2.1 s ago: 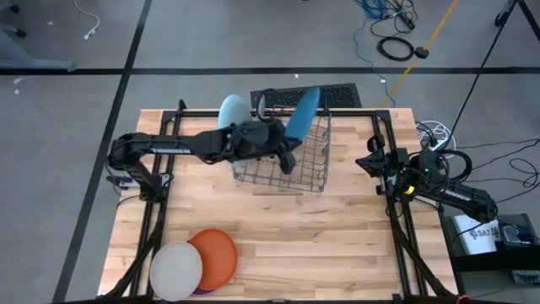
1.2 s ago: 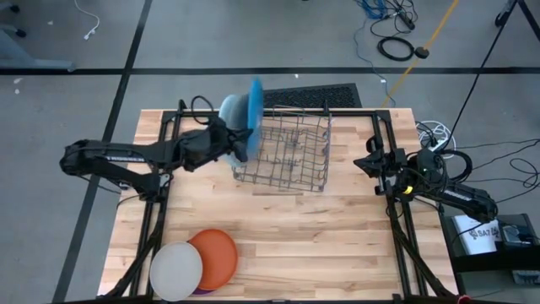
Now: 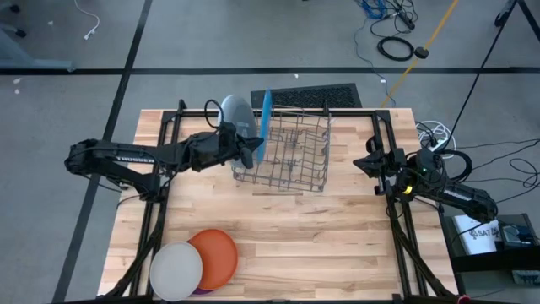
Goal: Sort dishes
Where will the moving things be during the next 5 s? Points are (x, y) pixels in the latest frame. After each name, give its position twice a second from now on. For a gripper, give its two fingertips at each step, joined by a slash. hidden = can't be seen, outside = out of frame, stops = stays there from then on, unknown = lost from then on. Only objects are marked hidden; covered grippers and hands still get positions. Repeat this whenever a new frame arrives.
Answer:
blue plate: (264, 126) (263, 130) (264, 130) (265, 129) (266, 129) (266, 128) (263, 128) (254, 127) (245, 127) stops
robot's left gripper: (263, 139)/(263, 139) (263, 140)/(263, 140) (263, 140)/(264, 141) (262, 136)/(264, 137) (259, 130)/(260, 133) (268, 140)/(268, 140) (268, 135)/(268, 135) (248, 125)/(248, 125) (239, 127)/(239, 127) (232, 166)/(233, 169) (205, 219)/(204, 227)

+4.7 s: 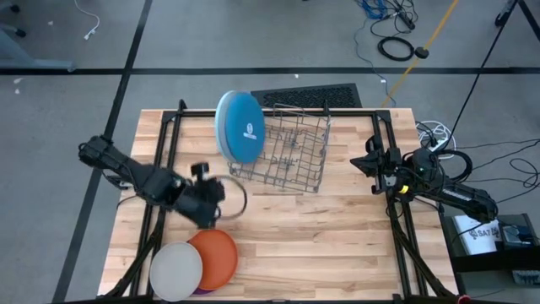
white plate: (175, 271) (175, 271) (177, 272) (180, 273) (182, 274) (198, 269) (226, 241) (248, 186) (268, 146) (285, 134) (282, 129)
robot's left gripper: (222, 191)/(223, 198) (199, 231)/(198, 239) (193, 241)/(191, 249) (198, 245)/(195, 252) (195, 247)/(195, 248) (204, 242)/(204, 242) (225, 214)/(225, 214) (233, 158)/(233, 158) (242, 119)/(242, 119) (277, 98)/(277, 98) (276, 98)/(276, 98)
robot's right gripper: (350, 161)/(350, 160) (350, 161)/(350, 161) (350, 161)/(350, 161) (350, 161)/(350, 161) (350, 161)/(350, 161) (350, 161)/(350, 161) (350, 161)/(350, 161) (358, 157)/(358, 157) (371, 143)/(371, 143) (370, 141)/(370, 140) (358, 131)/(358, 129)

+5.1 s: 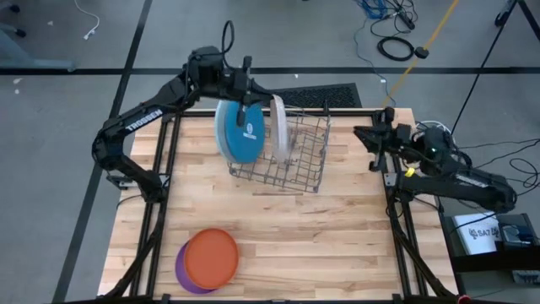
white plate: (279, 129) (277, 126) (291, 111) (293, 87) (288, 87) (286, 84) (270, 90) (275, 100) (284, 104) (292, 106) (297, 109)
robot's left gripper: (275, 96)/(275, 96) (280, 99)/(280, 99) (285, 92)/(285, 92) (283, 73)/(283, 73) (283, 75)/(283, 75) (278, 70)/(278, 71) (262, 57)/(262, 60) (272, 78)/(272, 78) (280, 79)/(280, 79) (286, 79)/(286, 79) (286, 79)/(286, 79)
robot's right gripper: (352, 131)/(352, 128) (320, 133)/(322, 123) (301, 130)/(304, 116) (298, 120)/(306, 106) (285, 110)/(295, 102) (298, 108)/(302, 106) (300, 116)/(300, 116) (296, 126)/(298, 125) (292, 136)/(306, 129) (295, 123)/(307, 118) (303, 120)/(307, 118)

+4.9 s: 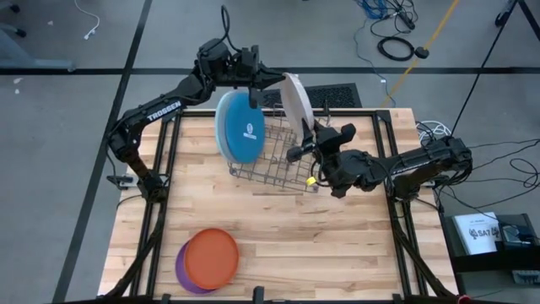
blue plate: (245, 127) (245, 127) (245, 127) (245, 127) (245, 127) (246, 127) (253, 127) (259, 127) (263, 130) (266, 135) (269, 137)
white plate: (297, 108) (296, 111) (293, 113) (292, 116) (291, 122) (287, 131) (287, 130) (287, 129) (287, 129) (287, 131) (294, 137)
gray plate: (238, 127) (238, 127) (238, 127) (238, 127) (238, 127) (239, 127) (245, 127) (251, 127) (255, 129) (258, 135) (262, 137)
pale turquoise plate: (232, 127) (232, 127) (232, 127) (232, 127) (232, 127) (232, 127) (233, 126) (234, 126) (238, 130) (241, 137) (244, 141)
wire dish rack: (280, 149) (280, 149) (280, 149) (280, 149) (280, 149) (280, 149) (280, 149) (280, 149) (285, 149) (288, 151) (291, 152)
robot's left gripper: (286, 79)/(286, 79) (284, 77)/(284, 83) (275, 82)/(273, 94) (267, 91)/(264, 105) (223, 92)/(230, 102) (212, 116)/(221, 123) (195, 108)/(204, 114) (205, 135)/(214, 141) (228, 154)/(235, 161) (236, 169)/(242, 177) (241, 174)/(246, 183)
robot's right gripper: (303, 119)/(307, 118) (304, 123)/(308, 121) (307, 123)/(310, 122) (311, 122)/(313, 121) (307, 129)/(309, 128) (303, 135)/(305, 134) (303, 134)/(305, 133) (303, 133)/(305, 132) (302, 133)/(305, 132) (303, 134)/(305, 133) (318, 136)/(320, 135)

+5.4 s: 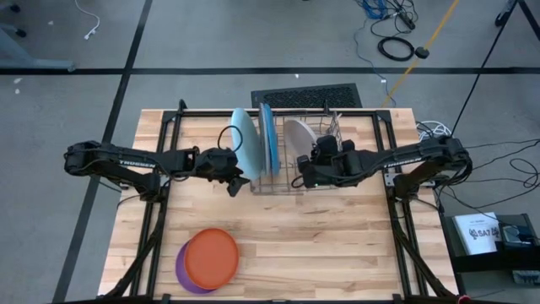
blue plate: (272, 139) (273, 139) (275, 138) (275, 138) (273, 138) (271, 139) (268, 139) (266, 139) (265, 145) (265, 148) (265, 150)
gray plate: (265, 139) (266, 140) (268, 140) (268, 139) (266, 139) (264, 139) (260, 140) (258, 141) (258, 146) (258, 149) (258, 151)
pale turquoise plate: (246, 144) (249, 144) (251, 144) (251, 144) (251, 144) (250, 144) (250, 144) (250, 144) (251, 152) stops
robot's right gripper: (313, 144)/(315, 144) (311, 146)/(313, 145) (312, 139)/(314, 138) (310, 139)/(312, 139) (305, 138)/(307, 138) (304, 142)/(306, 142) (304, 141)/(306, 140) (306, 139)/(308, 139) (301, 143)/(303, 142) (299, 148)/(303, 146) (295, 147)/(303, 143)

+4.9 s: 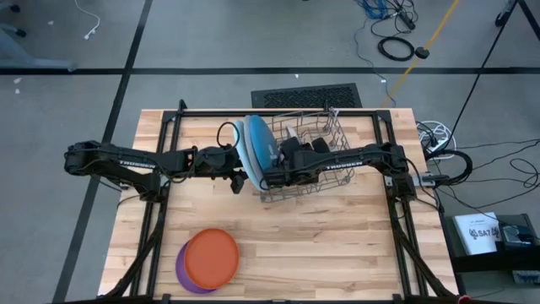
pale turquoise plate: (251, 155) (251, 155) (251, 155) (251, 155) (251, 155) (249, 150) (251, 144) stops
robot's left gripper: (249, 165)/(254, 174) (249, 165)/(254, 174) (248, 167)/(253, 176) (248, 168)/(253, 178) (247, 168)/(252, 178) (247, 168)/(252, 177) (247, 167)/(252, 177) (244, 167)/(248, 176) (227, 185)/(228, 195) (219, 219)/(216, 230) (223, 225)/(220, 236)
robot's right gripper: (296, 147)/(302, 144) (297, 145)/(307, 140) (305, 164)/(314, 156) (309, 194)/(312, 185) (310, 188)/(311, 182) (294, 194)/(294, 193) (292, 192)/(293, 187) (288, 191)/(290, 182) (284, 202)/(285, 192) (283, 209)/(284, 199) (283, 207)/(284, 197)

